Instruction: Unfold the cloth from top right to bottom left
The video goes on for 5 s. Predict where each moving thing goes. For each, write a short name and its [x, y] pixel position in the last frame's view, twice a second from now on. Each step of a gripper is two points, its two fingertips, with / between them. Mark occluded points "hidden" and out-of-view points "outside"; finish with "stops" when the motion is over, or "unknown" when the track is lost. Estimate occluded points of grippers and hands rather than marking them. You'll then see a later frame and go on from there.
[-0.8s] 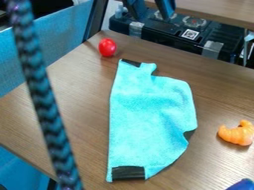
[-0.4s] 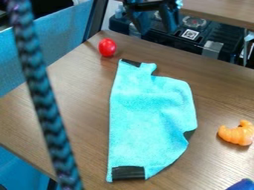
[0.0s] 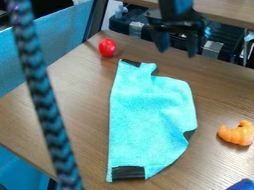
turquoise cloth with black tape: [148, 118] [148, 118] [148, 118] [148, 118] [148, 118] [151, 118] [145, 120] [138, 120] [119, 120] [98, 120] [86, 118]
black robot gripper: [162, 52]/[191, 57] [168, 70]/[198, 78] [174, 89]/[204, 98] [179, 103]/[209, 115] [186, 108]/[201, 113] [192, 107]/[201, 109] [159, 100]/[165, 102] [108, 103]/[114, 105] [66, 103]/[72, 104] [30, 100]/[35, 101] [10, 98]/[16, 99]

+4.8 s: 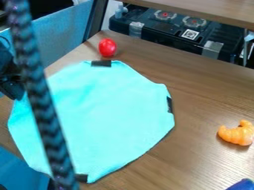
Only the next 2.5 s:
turquoise cloth with black tape: [90, 119] [81, 117] [75, 116] [75, 117] [75, 117] [82, 115]
black robot gripper: [13, 99]/[19, 100] [5, 96]/[11, 97] [0, 89]/[10, 92] [8, 86]/[28, 93] [46, 110]/[68, 121] [66, 119]/[88, 130]

